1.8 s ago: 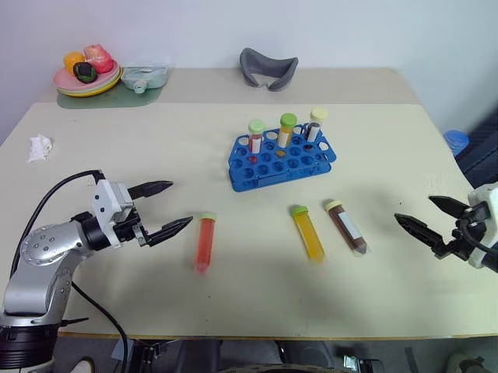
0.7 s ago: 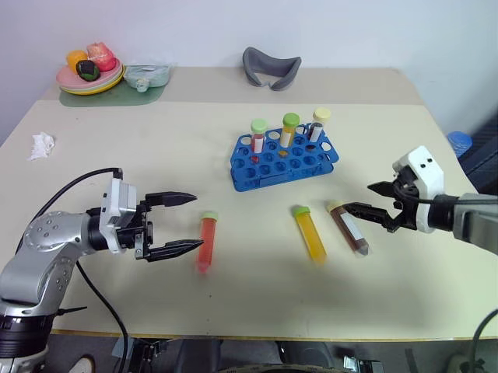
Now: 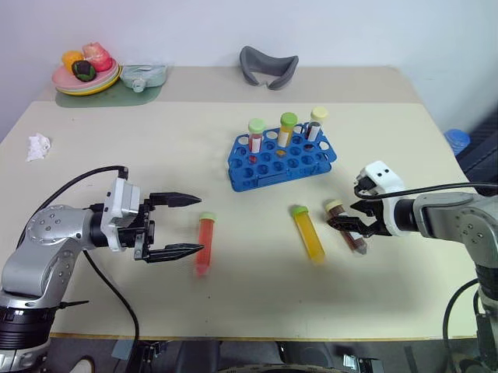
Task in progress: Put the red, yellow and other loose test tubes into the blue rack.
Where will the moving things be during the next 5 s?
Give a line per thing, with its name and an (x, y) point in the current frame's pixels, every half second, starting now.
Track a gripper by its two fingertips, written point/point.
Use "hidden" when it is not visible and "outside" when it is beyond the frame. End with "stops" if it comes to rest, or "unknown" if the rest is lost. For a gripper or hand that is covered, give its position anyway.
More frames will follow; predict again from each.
brown test tube with cream cap: (347, 228) (345, 216) (344, 204) (342, 197) (331, 179) (327, 122) (333, 113) (323, 125) (325, 129) (324, 133) (322, 138)
yellow test tube with green cap: (309, 234) (309, 234) (309, 234) (309, 234) (309, 234) (309, 234) (302, 230) stops
labelled yellow tube with green cap: (285, 134) (285, 134) (285, 134) (284, 131) (283, 131) (283, 131) (275, 130) stops
labelled dark tube with cream cap: (314, 128) (314, 128) (314, 128) (312, 126) (312, 125) (312, 125) (304, 124) stops
right gripper: (327, 222)/(349, 206) (324, 207)/(344, 195) (321, 193)/(338, 185) (318, 186)/(335, 176) (311, 165)/(329, 157) (320, 97)/(344, 97) (335, 89)/(358, 96) (323, 104)/(344, 110) (323, 110)/(344, 115) (321, 115)/(342, 119) (317, 118)/(344, 119)

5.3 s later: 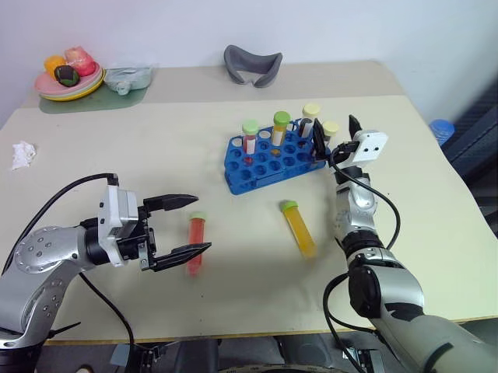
brown test tube with cream cap: (321, 142) (330, 141) (331, 141) (333, 143) (326, 145) (317, 151) (318, 152) (319, 152) (315, 152) (315, 152) hidden
yellow test tube with green cap: (300, 229) (301, 230) (303, 230) (303, 230) (303, 230) (303, 230) (303, 230) (303, 230) (303, 230) (302, 227) (297, 214)
blue test tube rack: (276, 158) (284, 160) (286, 160) (288, 160) (280, 161) (271, 162) stops
labelled red tube with light green cap: (249, 141) (258, 145) (261, 146) (263, 146) (255, 145) (244, 145) stops
labelled yellow tube with green cap: (279, 132) (285, 133) (288, 134) (290, 134) (282, 135) (274, 137) stops
left gripper: (199, 198)/(212, 243) (202, 199)/(215, 243) (206, 200)/(217, 244) (204, 202)/(216, 246) (201, 203)/(215, 246) (202, 202)/(216, 245) (207, 201)/(220, 243) (215, 201)/(225, 243) (214, 202)/(221, 243) (214, 200)/(220, 241) (214, 199)/(221, 239)
right gripper: (316, 118)/(350, 115) (316, 138)/(349, 130) (307, 165)/(334, 152) (309, 177)/(331, 159) (314, 174)/(334, 153) (322, 178)/(343, 156) (334, 190)/(357, 172) (306, 215)/(329, 200) (289, 221)/(312, 208) (276, 213)/(301, 202) (274, 197)/(297, 187)

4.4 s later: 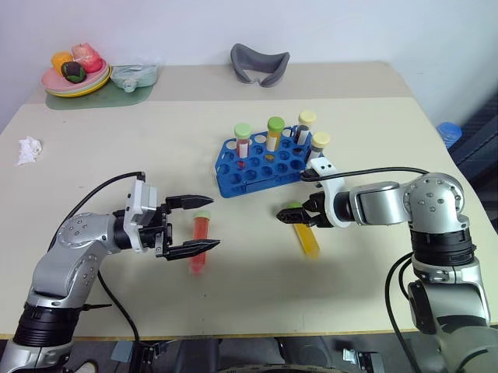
yellow test tube with green cap: (303, 230) (298, 217) (293, 204) (287, 158) (301, 118) (298, 126) (283, 144) (295, 138) (289, 142) (287, 148) (292, 154)
right gripper: (276, 216)/(302, 205) (275, 200)/(298, 190) (273, 184)/(294, 174) (273, 127)/(297, 121) (302, 85)/(324, 78) (298, 101)/(320, 92) (278, 122)/(297, 112) (290, 115)/(309, 104) (285, 119)/(303, 109) (282, 128)/(299, 119) (283, 136)/(305, 124)

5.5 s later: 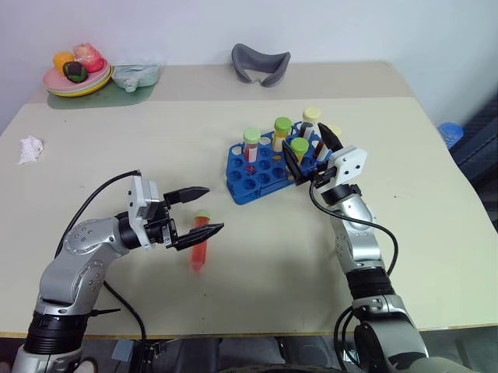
red test tube with light green cap: (200, 242) (200, 242) (200, 242) (203, 241) (205, 240) (192, 240) (179, 241) (178, 241) (175, 241) (172, 240) (169, 236)
left gripper: (210, 190)/(224, 224) (193, 195)/(214, 217) (177, 200)/(204, 210) (179, 209)/(204, 215) (187, 204)/(206, 211) (184, 202)/(209, 221) (180, 204)/(203, 224) (171, 207)/(194, 224) (171, 211)/(190, 228) (171, 216)/(186, 233) (169, 214)/(183, 228)
right gripper: (282, 141)/(318, 123) (292, 187)/(312, 158) (302, 233)/(305, 193) (296, 241)/(295, 198) (288, 242)/(290, 200) (281, 247)/(287, 204) (282, 250)/(287, 207) (285, 248)/(288, 204) (285, 247)/(286, 203) stops

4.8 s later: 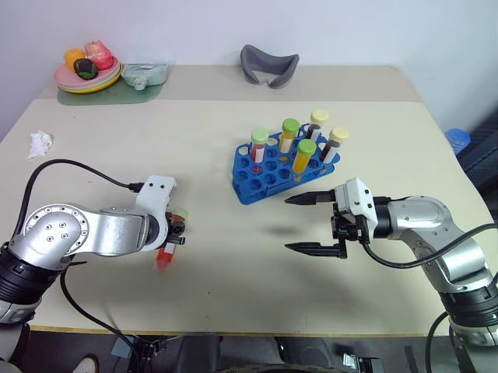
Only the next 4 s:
red test tube with light green cap: (170, 240) (168, 229) (222, 128) (248, 135) (269, 146) (275, 154) (273, 157) (270, 160) (266, 163)
left gripper: (170, 218)/(184, 234) (168, 209)/(182, 220) (212, 108)/(237, 113) (242, 114)/(263, 124) (265, 126)/(284, 138) (273, 137)/(290, 150) (262, 141)/(279, 155) (237, 144)/(256, 161) (212, 148)/(233, 167)
right gripper: (285, 246)/(285, 201) (283, 244)/(283, 200) (284, 204)/(300, 171) (308, 222)/(334, 193) (319, 232)/(348, 203) (320, 230)/(349, 200) (318, 224)/(348, 195) (315, 222)/(342, 191) (311, 219)/(336, 188)

